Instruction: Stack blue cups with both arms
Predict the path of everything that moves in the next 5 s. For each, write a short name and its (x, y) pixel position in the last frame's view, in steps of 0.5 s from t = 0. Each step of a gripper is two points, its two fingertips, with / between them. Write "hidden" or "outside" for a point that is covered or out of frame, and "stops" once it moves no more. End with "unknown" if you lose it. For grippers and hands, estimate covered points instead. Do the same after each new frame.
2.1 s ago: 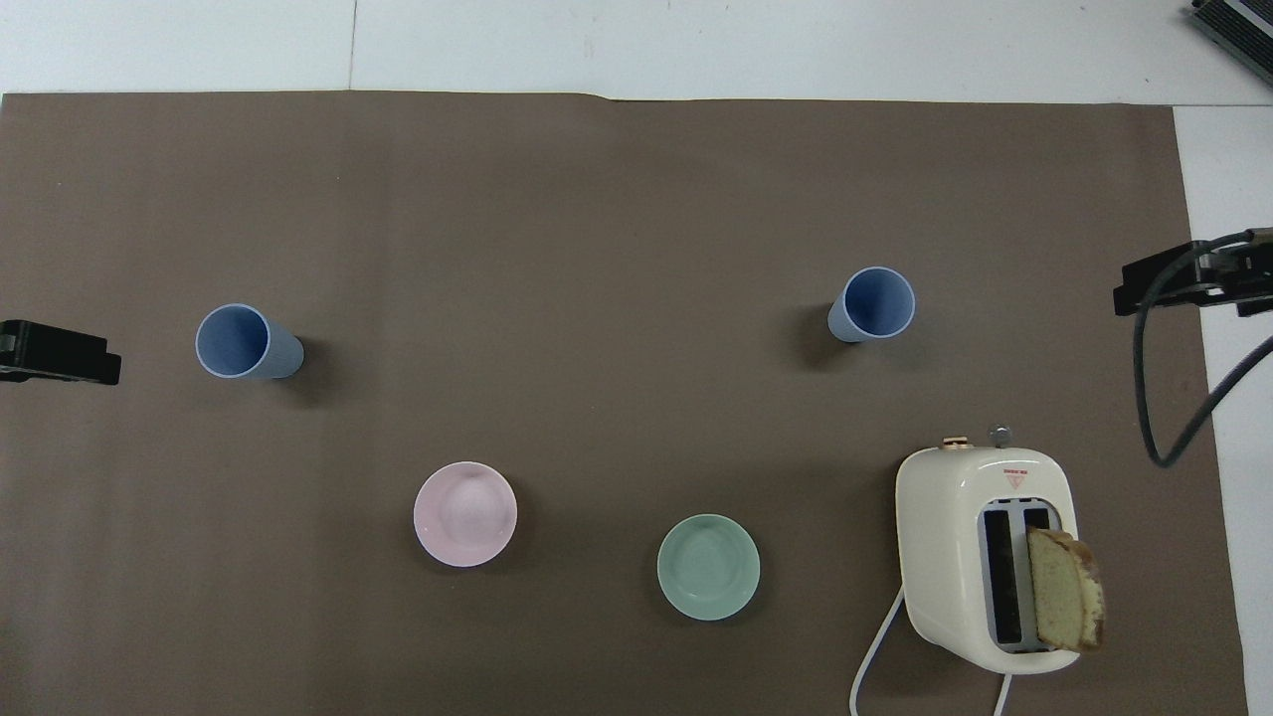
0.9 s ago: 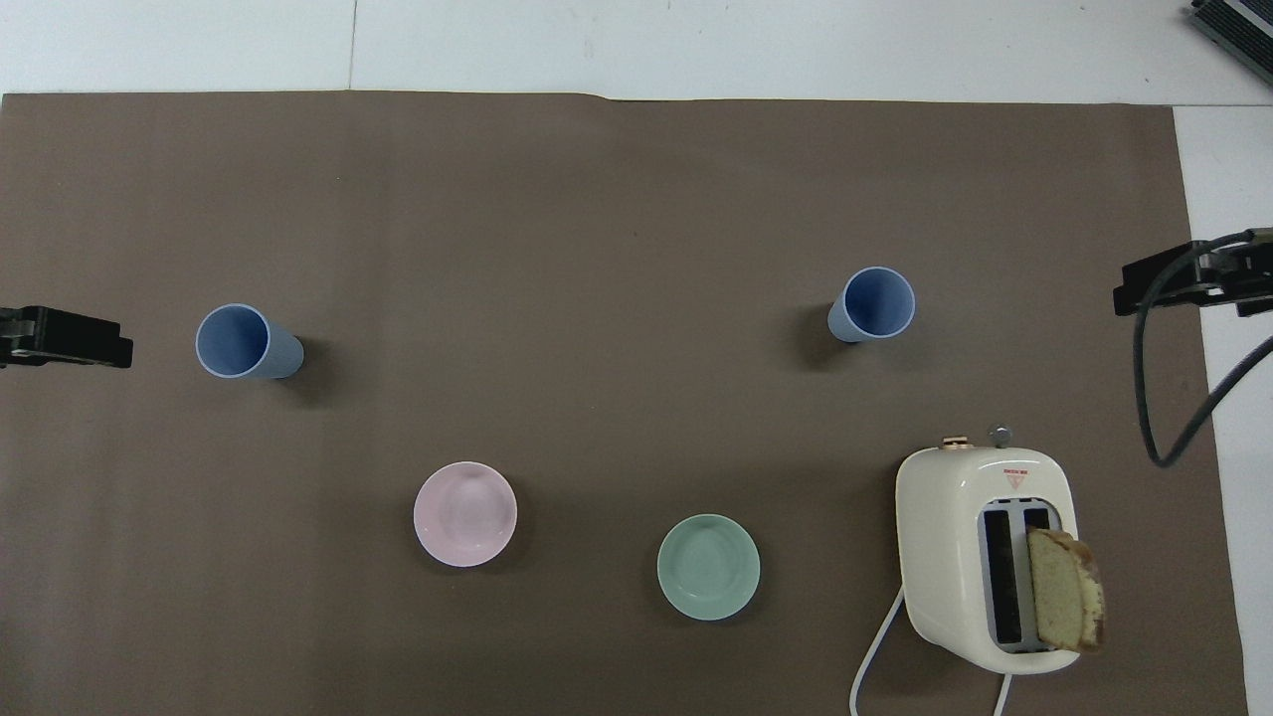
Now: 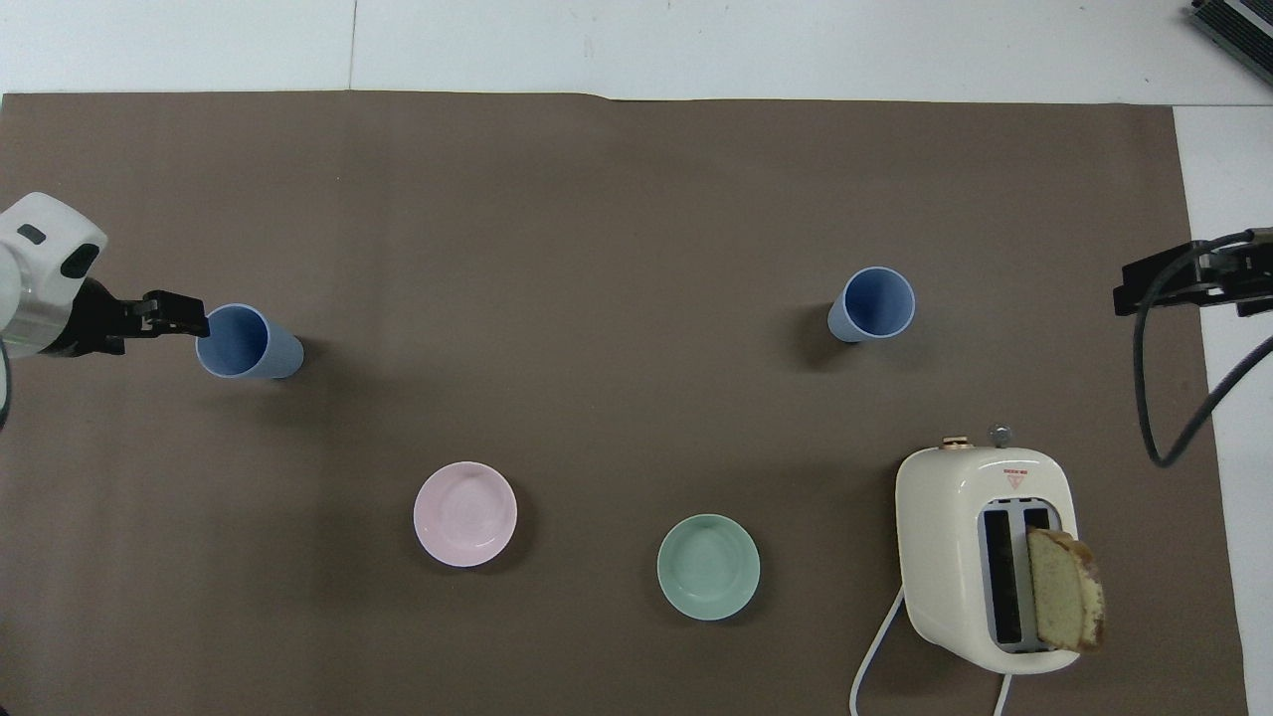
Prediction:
blue cup: (247, 344) (246, 343) (239, 330) (293, 299) (459, 297) (565, 334) (569, 338) stops
robot's left gripper: (195, 326)/(113, 342) (224, 340)/(160, 353) (197, 335)/(193, 336) (217, 298)/(213, 299) (451, 306)/(447, 308) (534, 345)/(530, 347) (538, 346)/(533, 348) (552, 335)/(494, 357) (409, 320)/(323, 335) (309, 346)/(213, 341) (208, 345)/(99, 335)
robot's right gripper: (1239, 302)/(1124, 301) (1239, 302)/(1124, 301) (1239, 302)/(1124, 301) (1239, 302)/(1124, 301) (1239, 302)/(1124, 301) (1239, 303)/(1124, 301) (1239, 303)/(1124, 301) (1236, 304)/(1121, 303) (1174, 272)/(1069, 272) (1022, 280)/(940, 284) (978, 292)/(903, 295)

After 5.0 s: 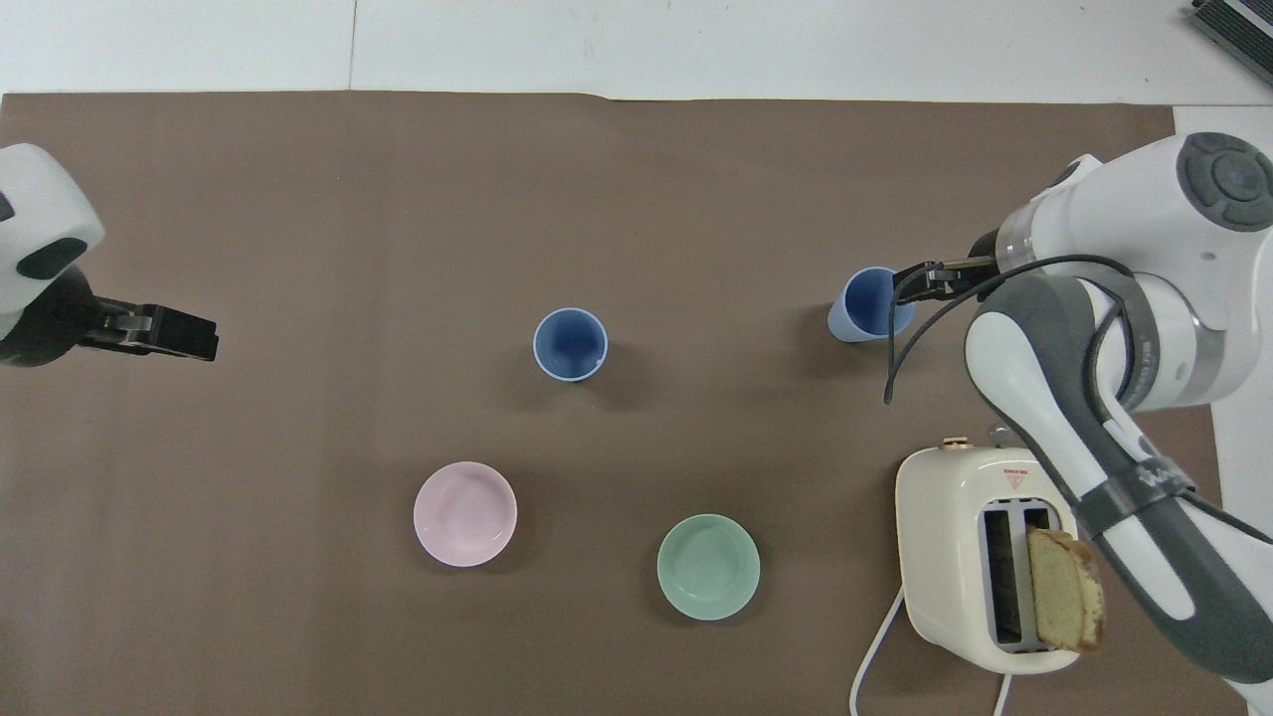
blue cup: (871, 306) (871, 306) (871, 306) (875, 292) (799, 279) (677, 293) (597, 316) (574, 327) stops
robot's left gripper: (209, 345)/(100, 335) (160, 364)/(44, 355) (100, 350)/outside (100, 352)/outside (95, 362)/outside stops
robot's right gripper: (978, 292)/(904, 295) (957, 302)/(887, 305) (928, 305)/(892, 307) (911, 289)/(908, 289) (852, 276)/(848, 276) (718, 289)/(714, 288) (637, 323)/(633, 323) (608, 327)/(604, 327) stops

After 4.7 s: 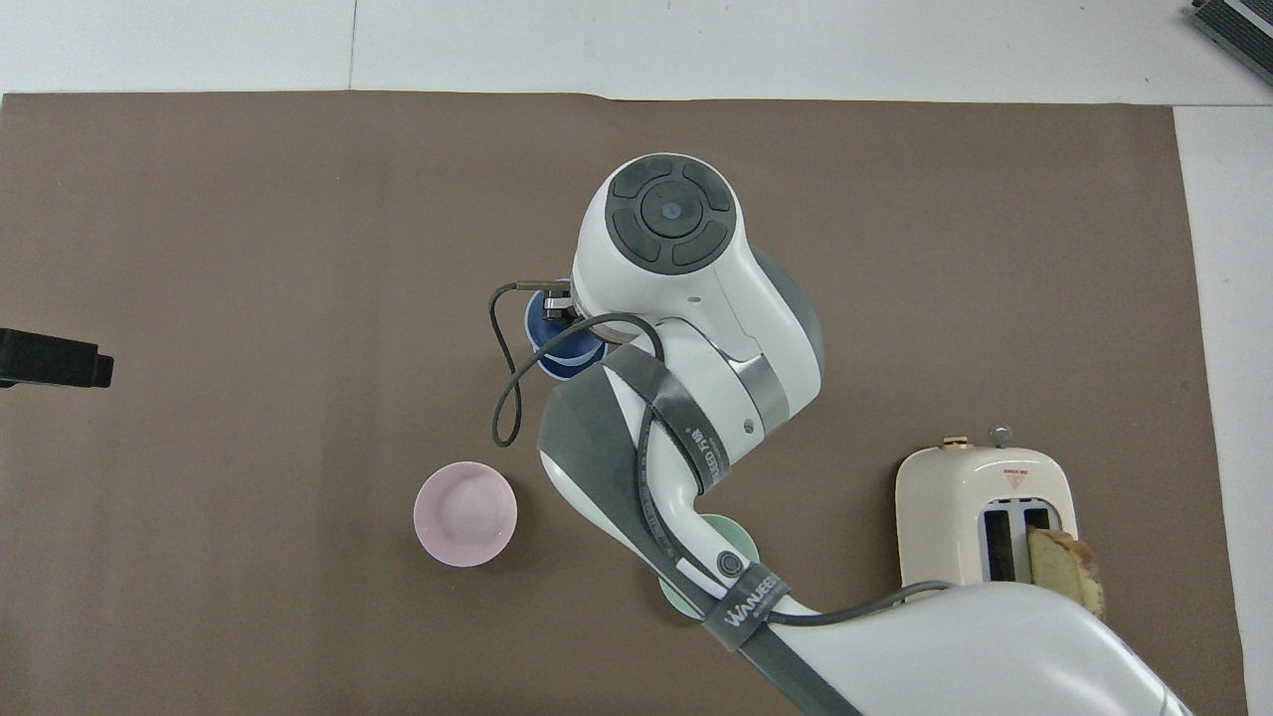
robot's right gripper: (609, 326)/(606, 325) (606, 323)/(602, 323) (615, 321)/(603, 320) (639, 321)/(586, 315) (644, 322)/(584, 315) (768, 292)/(685, 291) (957, 252)/(861, 256) (1124, 255)/(1016, 257) (1238, 279)/(1119, 285) outside/(1160, 288) outside/(1158, 301)

